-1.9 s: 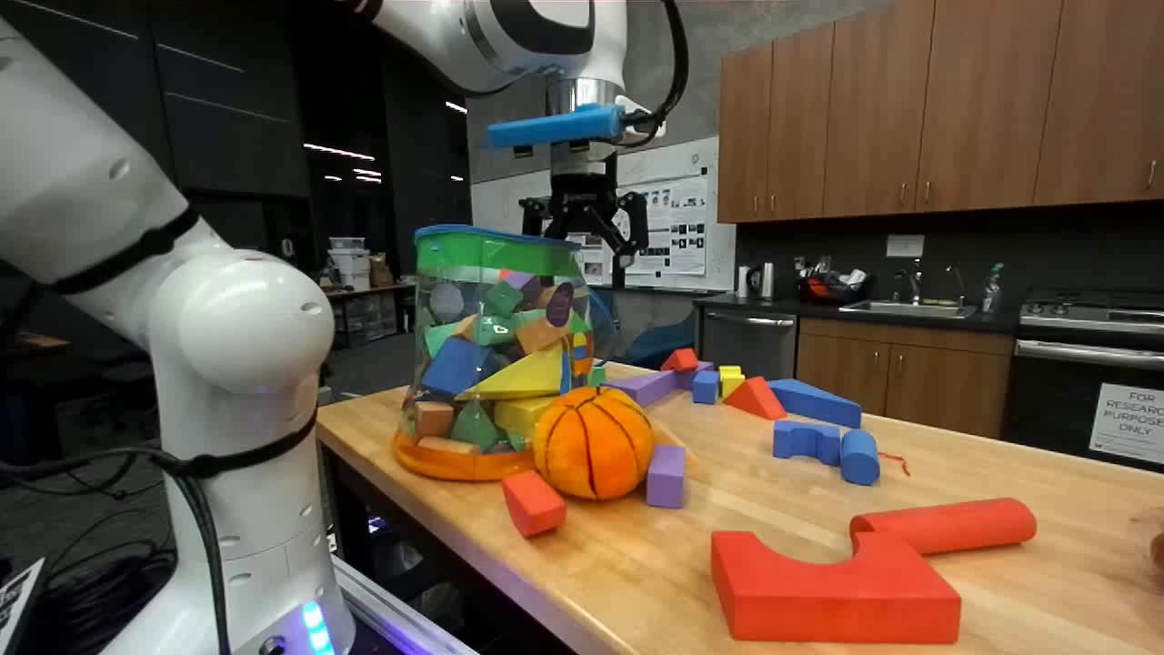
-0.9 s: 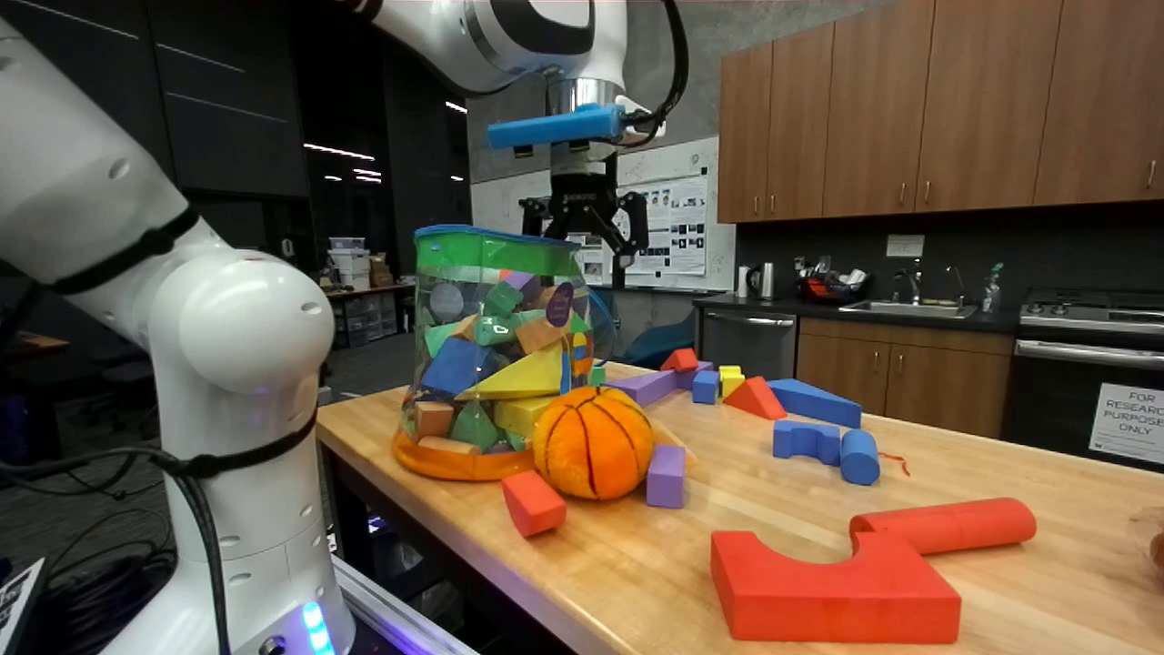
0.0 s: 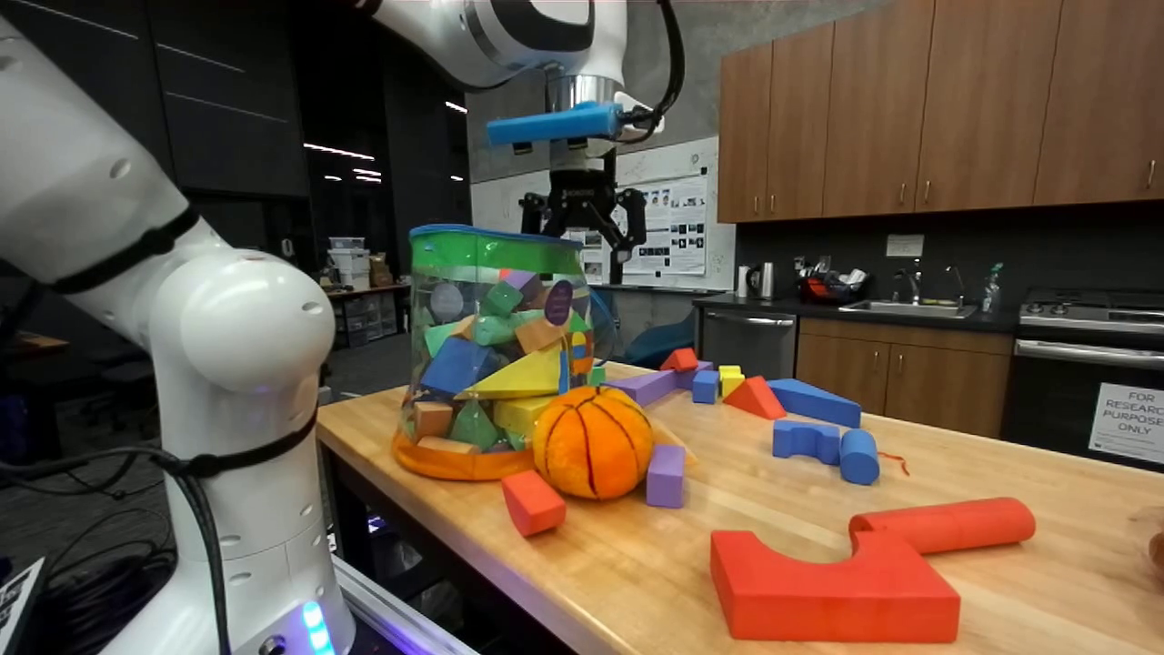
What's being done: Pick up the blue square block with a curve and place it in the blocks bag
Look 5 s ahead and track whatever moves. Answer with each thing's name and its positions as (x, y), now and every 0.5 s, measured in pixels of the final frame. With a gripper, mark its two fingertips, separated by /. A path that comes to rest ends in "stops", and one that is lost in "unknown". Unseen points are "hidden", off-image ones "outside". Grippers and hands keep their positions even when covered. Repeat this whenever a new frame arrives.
gripper: (614, 287)/(550, 283) (589, 127)/(525, 138) (634, 19)/(566, 49) (745, 65)/(666, 87) (828, 286)/(735, 271) (819, 290)/(733, 278) (823, 268)/(734, 262) (819, 273)/(732, 265) (827, 325)/(746, 313) (842, 391)/(775, 367) (803, 413)/(766, 377)

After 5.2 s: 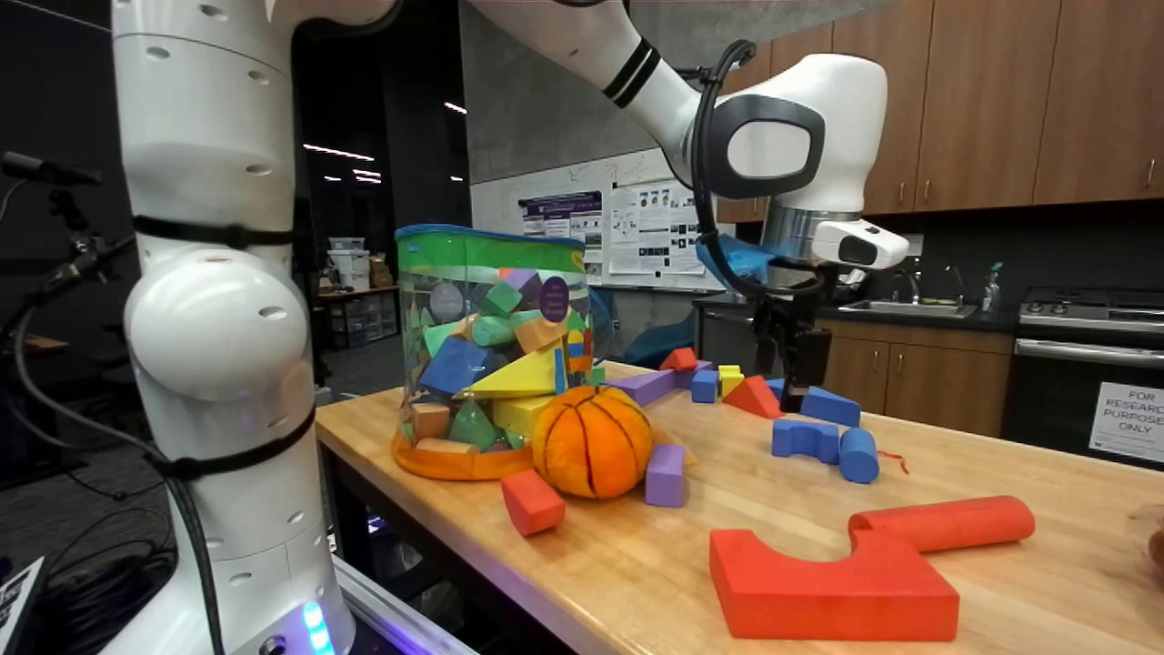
blue arch block: (806, 440) (806, 440) (806, 440) (806, 440) (806, 440) (807, 440) (816, 433) (851, 379) (871, 275) (830, 181) (745, 130)
blue cylinder block: (858, 457) (858, 457) (858, 457) (858, 457) (858, 457) (860, 457) (870, 457) (882, 457) (864, 454) stops
gripper: (788, 412)/(761, 377) (782, 407)/(760, 373) (811, 420)/(796, 386) (815, 439)/(806, 406) (806, 441)/(797, 411) (802, 457)/(796, 440) (806, 456)/(801, 447) (863, 403)/(852, 395) (882, 289)/(865, 286) (838, 196)/(822, 197) (754, 137)/(738, 138)

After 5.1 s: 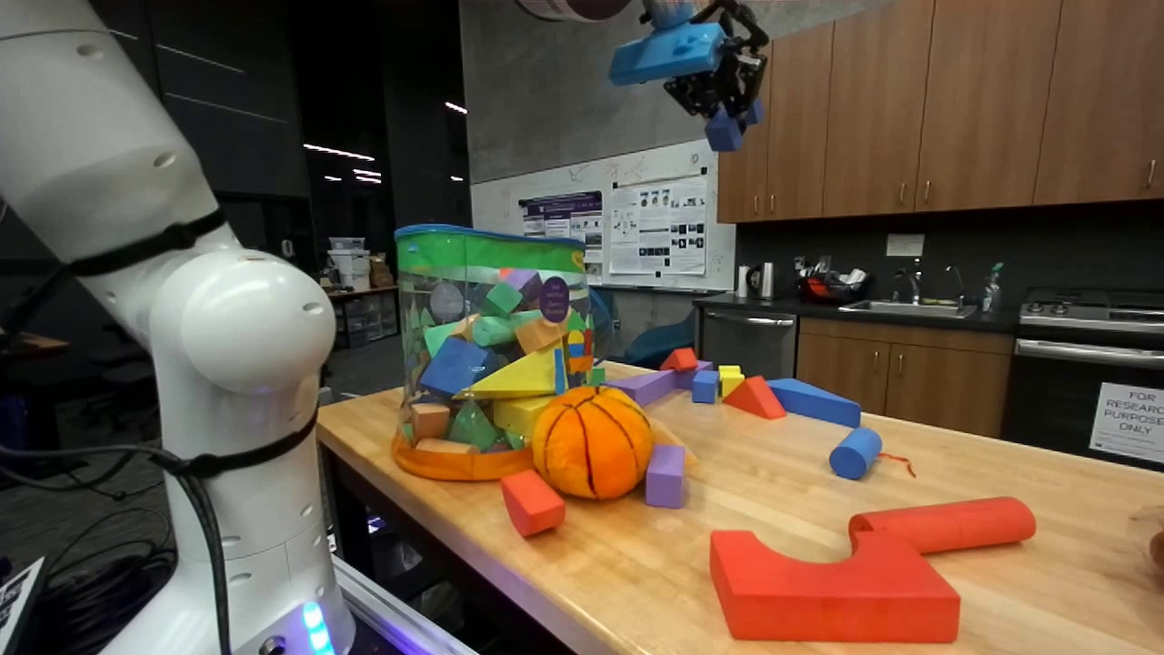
blue arch block: (733, 124) (648, 142) (605, 171) (565, 182) (545, 230) (530, 287) stops
gripper: (741, 136)/(726, 136) (658, 155)/(643, 156) (614, 186)/(598, 189) (574, 193)/(559, 199) (543, 201)/(530, 207) (549, 197)/(521, 209) (550, 196)/(521, 210) (600, 172)/(545, 194) (645, 153)/(585, 174) (698, 154)/(633, 174) (711, 210)/(641, 217)

